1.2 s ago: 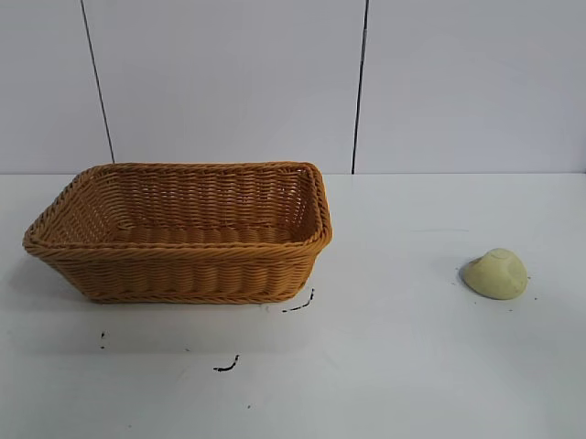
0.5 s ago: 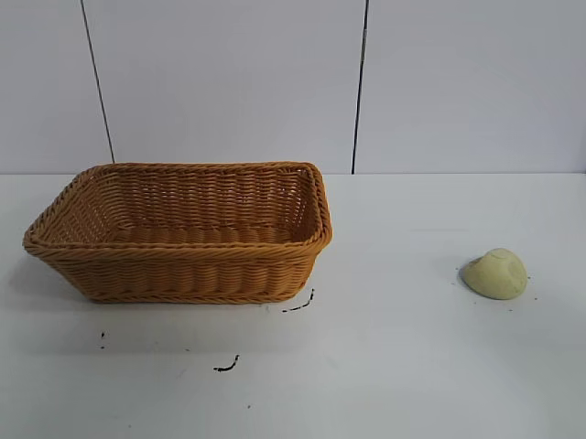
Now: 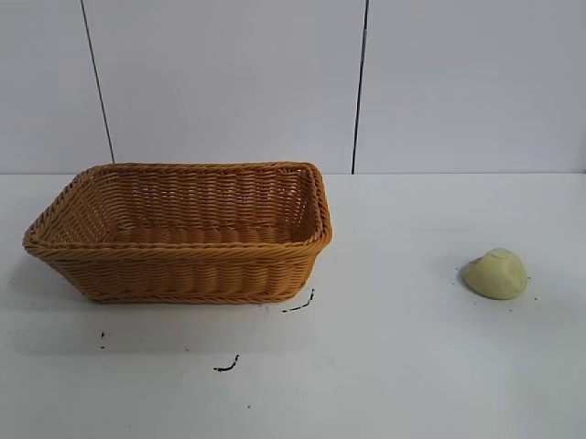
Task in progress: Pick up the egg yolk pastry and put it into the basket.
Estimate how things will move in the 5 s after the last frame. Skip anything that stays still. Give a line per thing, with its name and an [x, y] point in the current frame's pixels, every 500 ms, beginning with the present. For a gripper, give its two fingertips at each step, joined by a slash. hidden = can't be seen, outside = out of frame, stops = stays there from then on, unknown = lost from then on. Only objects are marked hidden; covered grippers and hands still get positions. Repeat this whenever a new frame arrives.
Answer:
pale yellow egg yolk pastry: [495, 273] [495, 273] [495, 273] [495, 273] [495, 273] [495, 271] [499, 218] [423, 186] [322, 166] [221, 147] [204, 194]
black robot gripper: outside outside [490, 167]/[580, 166] [474, 203]/[562, 201] [454, 259]/[537, 257] [468, 280]/[521, 269] [482, 228]/[521, 212] [407, 196]/[446, 179] [307, 176]/[344, 160] [206, 155]/[242, 141] [176, 190]/[230, 174]

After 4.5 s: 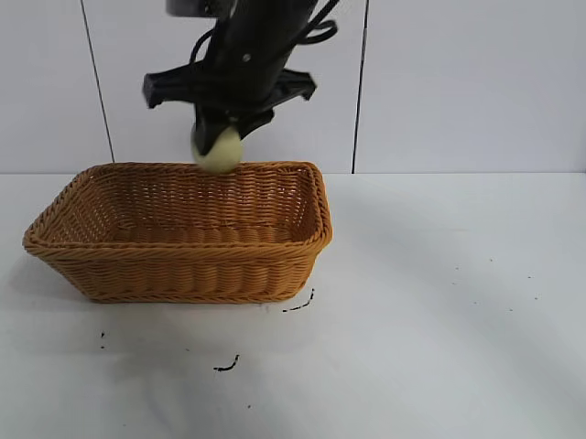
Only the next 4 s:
pale yellow egg yolk pastry: [217, 146] [204, 196] [194, 233] stops
black robot gripper: [202, 155]/[238, 140] [175, 192]/[229, 176] [167, 197]/[237, 182] [258, 120]/[330, 118] [425, 104]/[492, 108] outside outside outside outside

